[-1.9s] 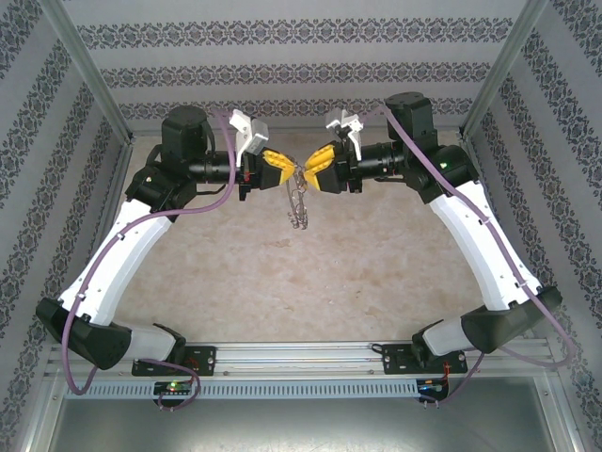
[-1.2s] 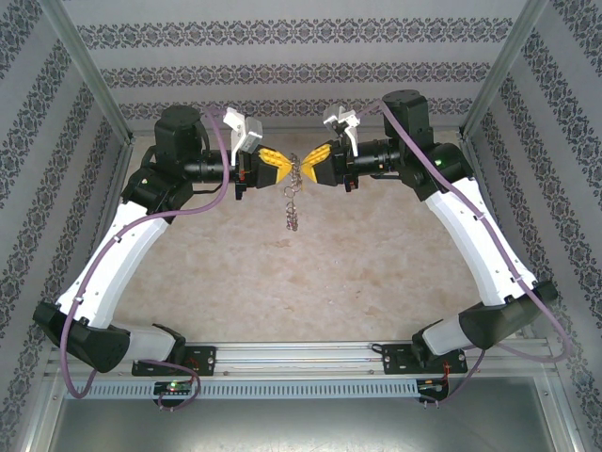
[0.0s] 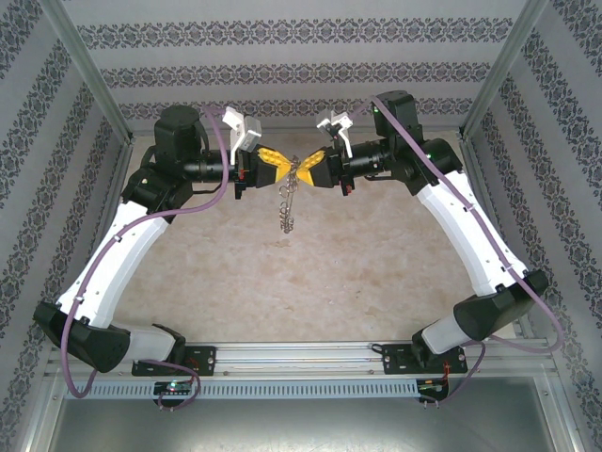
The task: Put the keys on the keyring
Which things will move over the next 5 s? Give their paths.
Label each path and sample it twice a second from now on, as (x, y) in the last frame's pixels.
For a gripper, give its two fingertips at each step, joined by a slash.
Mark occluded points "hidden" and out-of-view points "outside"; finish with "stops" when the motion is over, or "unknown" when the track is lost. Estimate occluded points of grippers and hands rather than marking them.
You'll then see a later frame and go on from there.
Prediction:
metal disc with keyrings: (290, 194) (288, 195) (282, 192) (284, 190) (288, 190) (291, 190) (295, 194) (299, 200) (303, 205) (299, 210) (293, 216)
key with yellow tag: (296, 177) (293, 177) (290, 175) (290, 174) (293, 175) (295, 176) (299, 179) (303, 183) (307, 188) (307, 193) (307, 199)
robot's left gripper: (289, 166)/(289, 166) (288, 165)/(288, 165) (288, 163)/(288, 163) (288, 162)/(288, 162) (289, 161)/(289, 161) (289, 160)/(289, 160) (289, 159)/(289, 159) (288, 159)/(289, 159) (287, 169)/(290, 182) (296, 182)/(298, 194) (297, 186)/(299, 193)
robot's right gripper: (298, 176)/(298, 175) (294, 175)/(294, 174) (291, 174)/(291, 174) (291, 170)/(292, 166) (298, 169)/(301, 161) (297, 164)/(300, 155) (292, 167)/(294, 158) (293, 165)/(293, 164) (306, 177)/(306, 176) (304, 190)/(304, 189) (303, 190)/(303, 189)

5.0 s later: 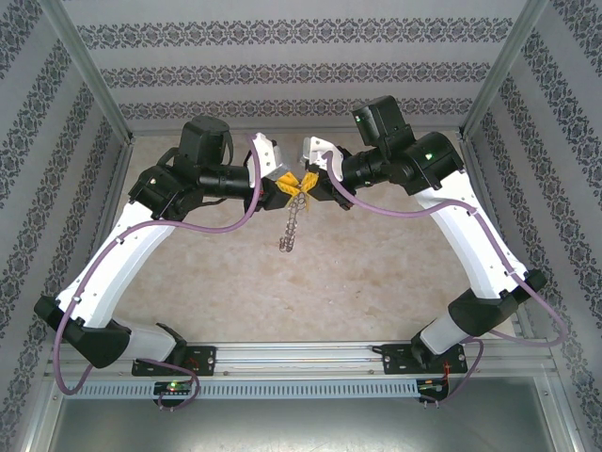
metal disc with keyrings: (293, 216) (299, 215) (305, 202) (301, 200) (297, 195) (297, 198) (301, 200) (298, 200) (303, 214) (311, 232) (319, 250)
key with yellow tag: (307, 199) (307, 198) (311, 193) (307, 188) (304, 184) (303, 184) (304, 183) (301, 182) (313, 202) (329, 228) (345, 253)
robot's left gripper: (297, 186)/(299, 193) (300, 189)/(300, 189) (302, 184)/(302, 184) (300, 174)/(300, 174) (298, 171)/(298, 171) (297, 171)/(297, 171) (296, 170)/(296, 170) (296, 169)/(296, 169) (295, 166)/(295, 166) stops
robot's right gripper: (303, 190)/(303, 189) (303, 190)/(303, 189) (308, 185)/(309, 178) (309, 177)/(311, 170) (308, 177)/(309, 177) (308, 179)/(308, 178) (309, 177)/(309, 176) (307, 175)/(308, 175) (303, 173)/(303, 172) stops

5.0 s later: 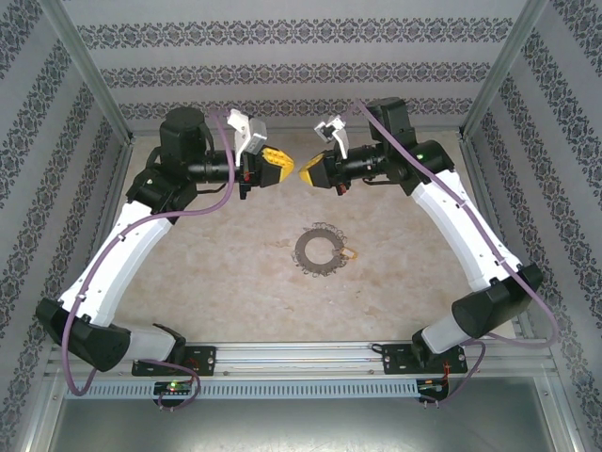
metal disc with keyrings: (319, 250) (319, 250) (319, 250) (319, 250) (319, 250) (319, 250) (319, 250) (319, 250) (318, 250) (315, 250) (306, 221)
key with yellow tag: (345, 253) (345, 253) (345, 253) (345, 253) (345, 253) (345, 253) (345, 254) (345, 254) (345, 257) (340, 243) (321, 207)
robot's left gripper: (293, 165)/(293, 165) (282, 181)/(286, 189) (284, 185)/(288, 193) (285, 183)/(291, 193) (285, 183)/(293, 192) (286, 185)/(293, 193) (283, 182)/(291, 188) (281, 179)/(289, 187) (279, 178)/(288, 186) (277, 177)/(283, 183) (268, 176)/(274, 181)
robot's right gripper: (301, 175)/(301, 175) (330, 205)/(342, 201) (343, 244)/(361, 244) (341, 244)/(362, 245) (341, 251)/(362, 252) (338, 248)/(358, 249) (341, 255)/(354, 255) (341, 257)/(348, 257) (342, 258)/(346, 258) (339, 244)/(339, 244) (314, 206)/(315, 206)

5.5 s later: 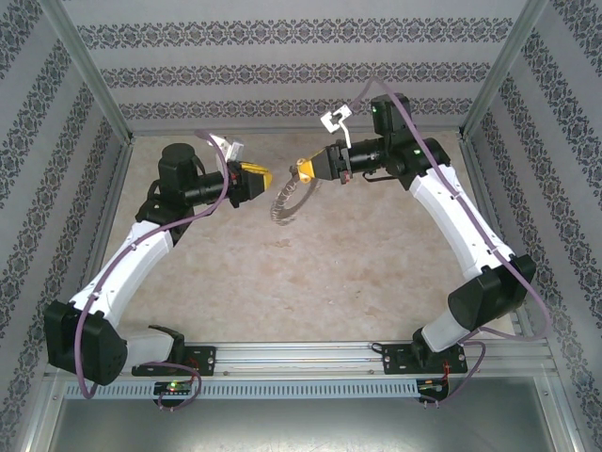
metal disc with keyrings: (296, 193) (292, 193) (293, 186) (294, 184) (290, 183) (291, 185) (288, 186) (293, 189) stops
key with yellow tag: (301, 170) (296, 170) (292, 167) stops
robot's left gripper: (267, 172)/(271, 176) (271, 170)/(275, 177) (275, 164)/(279, 173) (278, 163)/(281, 170) (283, 162)/(284, 165) (282, 160)/(286, 169) (279, 172)/(282, 178) (277, 163)/(280, 169) (280, 161)/(283, 168) stops
robot's right gripper: (301, 170)/(301, 169) (296, 167)/(296, 167) (291, 165)/(291, 165) stops

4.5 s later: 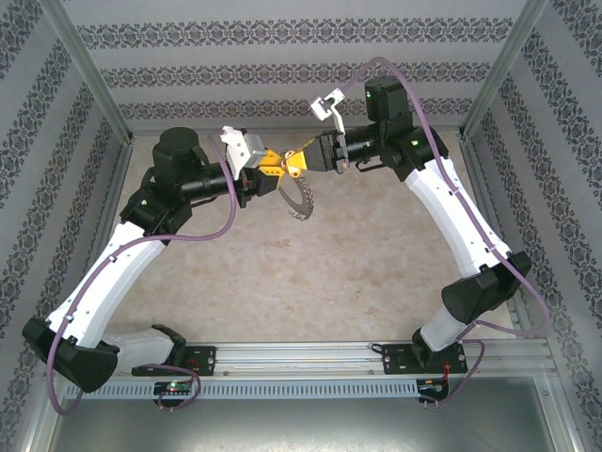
key with yellow tag: (293, 165) (292, 165) (292, 165) (295, 165) (299, 166) (293, 176) (294, 176) (297, 177) (300, 178) (297, 176) (291, 172)
robot's right gripper: (290, 163)/(290, 163) (289, 164)/(289, 164) (289, 163)/(289, 163) (296, 162)/(296, 162) (304, 159)/(304, 158) (304, 158)/(308, 150) (291, 165)/(294, 159) (294, 169)/(297, 166) (299, 170)/(301, 168) (297, 172)/(299, 170) (298, 169)/(304, 161)

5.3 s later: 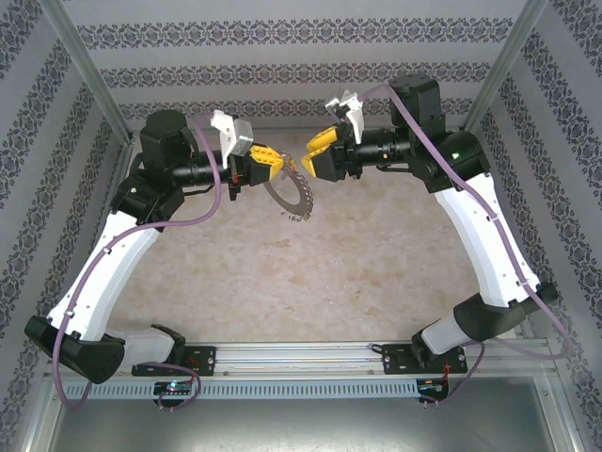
metal disc with keyrings: (287, 186) (288, 190) (288, 193) (289, 197) (292, 204) (296, 207) (296, 204) (295, 200) (293, 194) (290, 194) (289, 200)
key with yellow tag: (289, 169) (289, 171) (289, 173) (290, 177) (293, 185) (294, 189) (294, 189) (296, 186) stops
robot's left gripper: (282, 161)/(282, 161) (284, 165)/(284, 165) (284, 167)/(284, 167) (281, 165)/(282, 170) (286, 177)/(286, 180) (289, 183)/(289, 183) (289, 178)/(289, 178) (289, 174)/(289, 174) stops
robot's right gripper: (303, 162)/(308, 149) (295, 167)/(297, 154) (290, 167)/(290, 164) (288, 171)/(289, 170) (291, 180)/(292, 180) (293, 184)/(293, 183) (301, 182)/(305, 169) (295, 184)/(298, 174) (297, 182)/(297, 181) (299, 183)/(305, 172) (295, 178)/(300, 169)

